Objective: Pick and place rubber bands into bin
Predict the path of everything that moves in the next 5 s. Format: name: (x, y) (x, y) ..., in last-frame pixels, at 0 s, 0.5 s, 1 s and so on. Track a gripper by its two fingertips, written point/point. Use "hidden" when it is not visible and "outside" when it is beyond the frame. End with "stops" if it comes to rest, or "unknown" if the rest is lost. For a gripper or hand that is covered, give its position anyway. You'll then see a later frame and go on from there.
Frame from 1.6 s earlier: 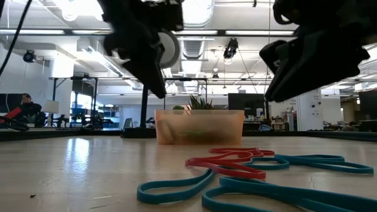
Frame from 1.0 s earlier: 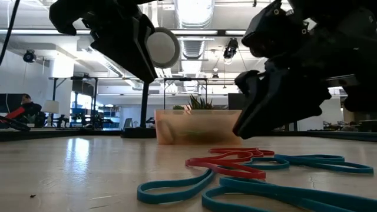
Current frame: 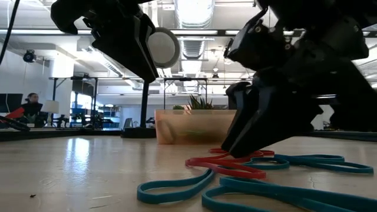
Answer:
red rubber band: (226, 164) (228, 156) (230, 148) (227, 130) (208, 79) (208, 82) (203, 107) hidden hidden hidden hidden
robot's left gripper: (154, 77)/(152, 78) (154, 77)/(152, 78) (154, 77)/(152, 78) (154, 77)/(151, 79) (150, 78)/(147, 79) (149, 77)/(145, 78) (149, 77)/(145, 78) (149, 77)/(146, 78) (151, 76)/(148, 77) (173, 60)/(171, 60) (218, 87)/(215, 90)
robot's right gripper: (232, 154)/(224, 150) (234, 167)/(230, 164) (236, 157)/(236, 157) (228, 99)/(228, 99) (211, 32)/(211, 32) (204, 51)/(204, 51) (204, 93)/(204, 93) (216, 111)/(216, 111) (215, 112)/(215, 109) (221, 84)/(220, 83) (257, 56)/(250, 58)

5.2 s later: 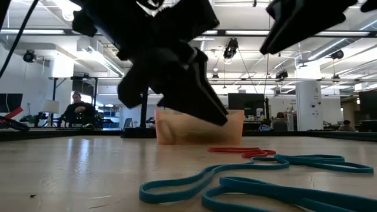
red rubber band: (243, 152) (243, 152) (243, 152) (239, 151) (239, 151) (239, 151) (237, 150) (236, 151) (234, 151) (222, 133) (205, 105)
robot's left gripper: (222, 115)/(221, 119) (222, 135)/(223, 138) (216, 162)/(215, 164) (184, 158)/(184, 159) (232, 123)/(232, 124) (223, 153)/(224, 154) (200, 168)/(200, 170) (200, 166)/(201, 167) (204, 155)/(204, 155) (195, 111)/(195, 111) (198, 69)/(198, 69)
robot's right gripper: (269, 53)/(262, 54) (298, 77)/(290, 76) (297, 75)/(290, 75) (298, 75)/(291, 75) (297, 76)/(292, 75) (296, 75)/(291, 74) (296, 75)/(291, 74) (296, 74)/(291, 74) (296, 75)/(291, 74) (296, 77)/(292, 76) (297, 78)/(293, 77)

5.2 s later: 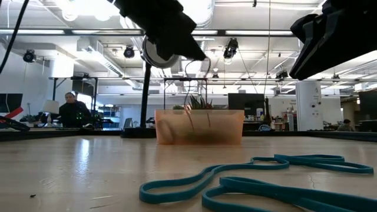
red rubber band: (197, 94) (192, 99) (186, 104) (183, 108) hidden hidden hidden hidden hidden hidden hidden
teal rubber band: (323, 163) (323, 163) (323, 163) (323, 163) (323, 163) (323, 163) (323, 163) (323, 163) (310, 155) (297, 147) (272, 127)
robot's left gripper: (201, 57)/(201, 57) (204, 44)/(204, 44) (201, 65)/(201, 65) (189, 82)/(189, 82) (185, 77)/(187, 80) (191, 84)/(192, 87) (180, 52)/(182, 56) (179, 53)/(181, 57) stops
robot's right gripper: (297, 78)/(293, 77) (297, 78)/(293, 78) (297, 78)/(293, 77) (297, 77)/(293, 77) (297, 78)/(293, 77) (308, 85)/(302, 86) (298, 131)/(289, 129) (285, 160)/(278, 157) (283, 163)/(279, 161) (260, 136)/(260, 136) (235, 66)/(235, 66)

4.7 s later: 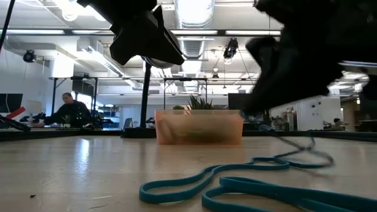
teal rubber band: (292, 144) (259, 116) (226, 87) (215, 94) (211, 111) hidden hidden hidden hidden hidden hidden
robot's left gripper: (179, 54)/(180, 59) (179, 54)/(180, 59) (179, 54)/(180, 59) (175, 58)/(175, 63) (174, 58)/(174, 63) (174, 58)/(174, 63) (175, 64)/(175, 69) (184, 73)/(179, 74) (213, 51)/(210, 48) (246, 102)/(248, 104) (276, 128)/(279, 131)
robot's right gripper: (247, 115)/(247, 115) (228, 35)/(228, 35) (215, 36)/(215, 36) (209, 87)/(209, 87) (209, 98)/(209, 98) (211, 103)/(212, 98) (234, 69)/(234, 66) (276, 39)/(272, 40) (292, 59)/(287, 59) (297, 60)/(292, 59) (296, 59)/(292, 59)

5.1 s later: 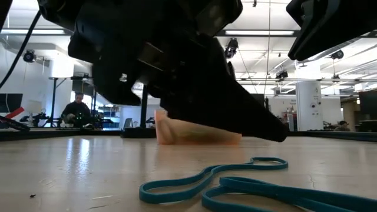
teal rubber band: (211, 177) (212, 177) (188, 164) (188, 163) (189, 147) (193, 88) (197, 46) (201, 87) (199, 107) hidden hidden
robot's left gripper: (277, 131)/(279, 134) (251, 163)/(252, 167) (222, 178)/(221, 183) (211, 172)/(210, 176) (204, 145)/(204, 145) (195, 54)/(195, 54) (191, 29)/(191, 29) (197, 78)/(197, 78) (194, 90)/(194, 90) (188, 95)/(188, 95) (191, 81)/(192, 84)
robot's right gripper: (296, 59)/(292, 59) (296, 59)/(292, 59) (297, 62)/(293, 61) (298, 62)/(293, 62) (298, 63)/(293, 62) (298, 65)/(294, 64) (299, 66)/(294, 65) (299, 67)/(295, 67) (300, 70)/(295, 69) (300, 69)/(295, 69) (295, 65)/(291, 64)

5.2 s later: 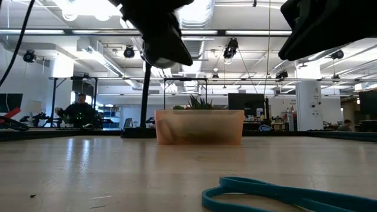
teal rubber band: (289, 197) (289, 197) (289, 197) (287, 196) (286, 194) (286, 193) (286, 192) (287, 192) (253, 155) (228, 101) (223, 47)
robot's left gripper: (189, 60)/(190, 63) (169, 35)/(170, 37) (156, 41)/(155, 43) (155, 41)/(155, 43) (154, 44)/(153, 46) (153, 47)/(152, 49) stops
robot's right gripper: (287, 59)/(282, 58) (290, 54)/(281, 57) (301, 100)/(279, 103) (302, 174)/(263, 170) (319, 191)/(271, 182) (304, 194)/(285, 190) (300, 194)/(287, 191) (297, 193)/(297, 193) (267, 106)/(267, 106) outside outside

